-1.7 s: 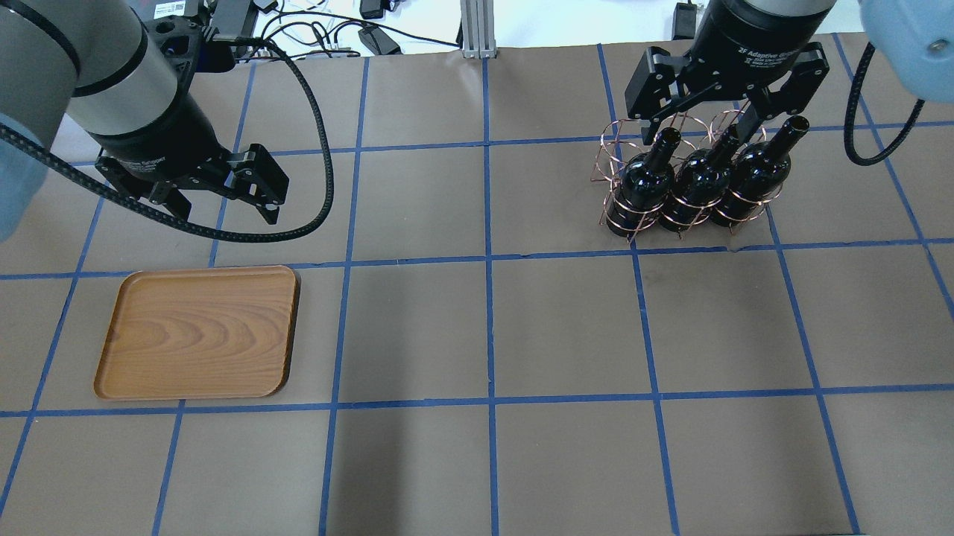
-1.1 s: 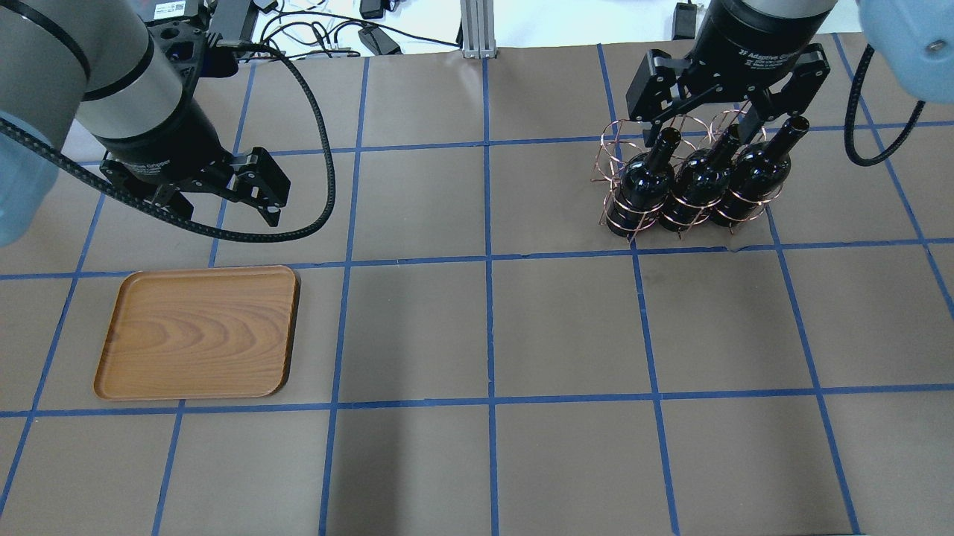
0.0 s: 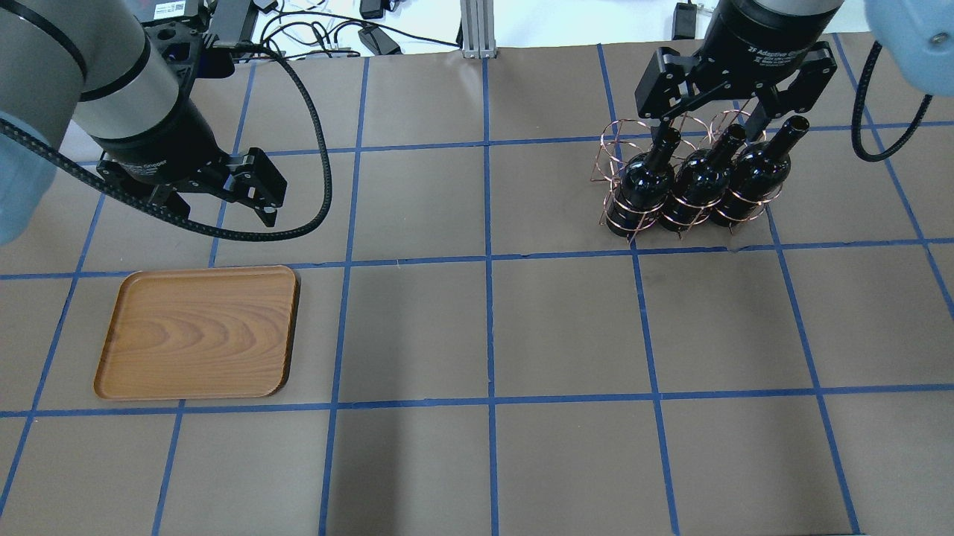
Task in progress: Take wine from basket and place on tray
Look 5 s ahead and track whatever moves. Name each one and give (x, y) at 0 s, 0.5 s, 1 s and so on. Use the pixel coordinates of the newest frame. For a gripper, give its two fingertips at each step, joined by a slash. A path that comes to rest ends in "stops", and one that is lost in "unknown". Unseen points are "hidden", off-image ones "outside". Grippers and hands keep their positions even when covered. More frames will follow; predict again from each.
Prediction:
dark wine bottle: (701, 182) (701, 182) (701, 182) (701, 182) (701, 182) (704, 176) (722, 147) (739, 155) (717, 226) (625, 281) (532, 294)
robot's right gripper: (659, 135)/(746, 133) (708, 120)/(787, 115) (706, 127)/(776, 122) (703, 132)/(763, 127) (713, 134)/(746, 130) (723, 133)/(746, 130) (742, 89)/(767, 86) (776, 66)/(806, 62) (764, 153)/(796, 150) (626, 227)/(657, 227) (519, 243)/(546, 246)

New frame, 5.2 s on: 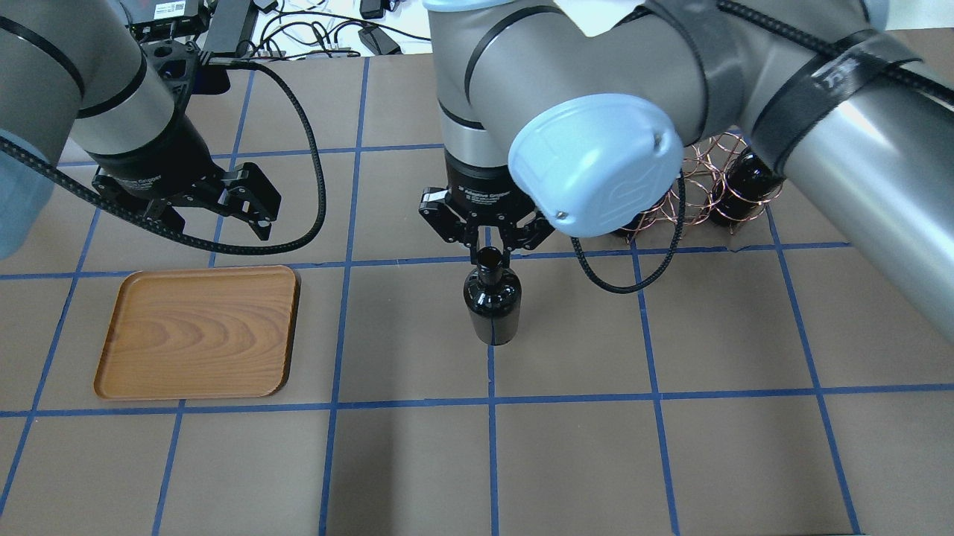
dark wine bottle: (492, 301) (460, 330) (458, 352) (460, 357) stops
robot's left gripper: (183, 230)/(263, 232) (180, 231)/(261, 233) (183, 236)/(263, 238) (183, 235)/(263, 237) (184, 236)/(264, 238) (180, 233)/(260, 233) (237, 237)/(316, 238) (335, 278)/(416, 283) (393, 297)/(471, 301) (414, 309)/(486, 314) (426, 320)/(493, 327)
robot's right gripper: (482, 255)/(508, 257) (444, 287)/(470, 290) (442, 315)/(467, 318) (441, 319)/(466, 321) (428, 310)/(486, 314) (459, 242)/(537, 245) (567, 168)/(650, 165) (620, 140)/(707, 136) stops

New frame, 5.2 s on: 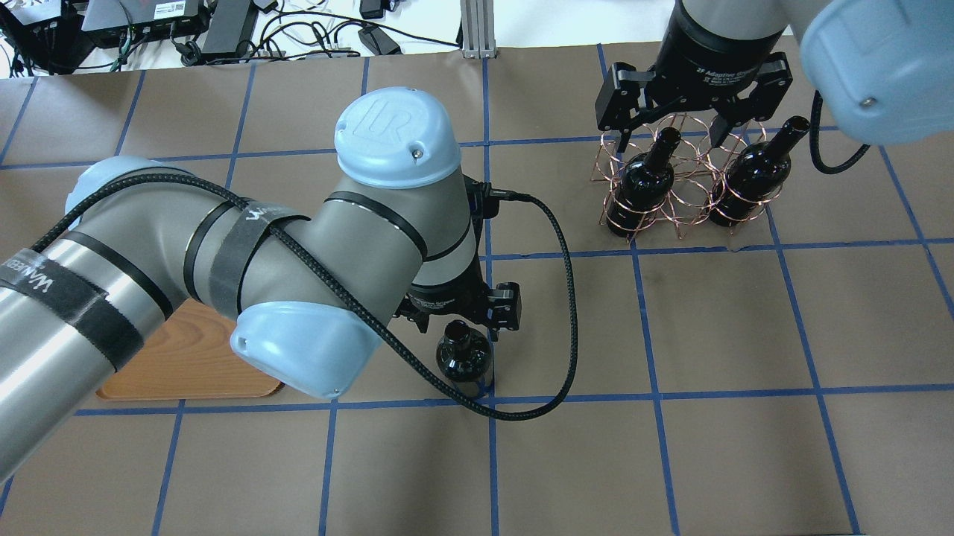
dark wine bottle: (465, 359) (465, 357) (464, 354) (377, 306) (290, 258) (222, 269) (163, 299) (165, 307) stops
robot's left gripper: (426, 325)/(492, 332) (429, 336)/(484, 343) (444, 334)/(470, 338) (404, 283)/(429, 287) (265, 216)/(289, 220) (129, 223)/(153, 226) (99, 259)/(120, 262) (100, 268)/(121, 270) (90, 266)/(125, 270) (48, 244)/(119, 248) (107, 230)/(189, 229)

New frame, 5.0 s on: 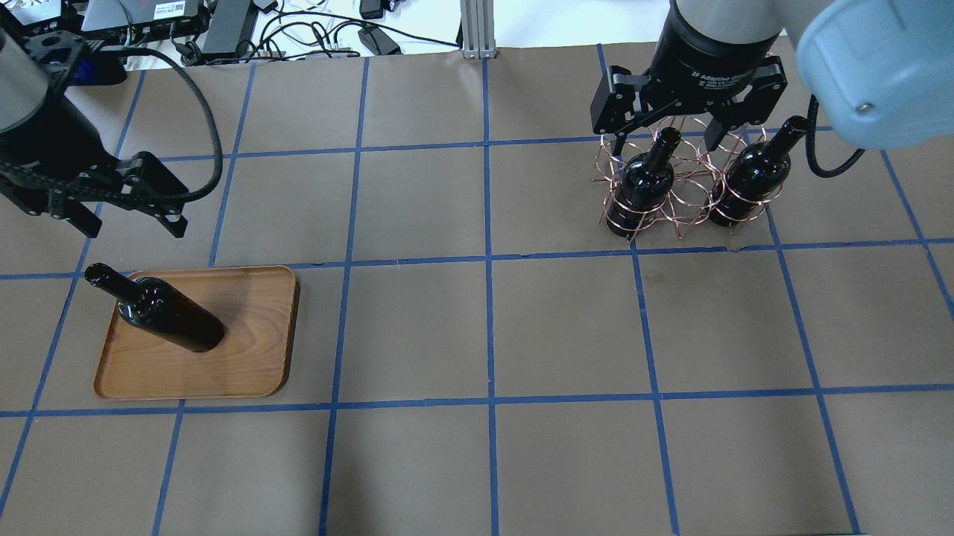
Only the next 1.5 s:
robot's left gripper: (99, 230)/(179, 230) (183, 219)/(267, 222) (198, 221)/(283, 225) (203, 224)/(287, 228)

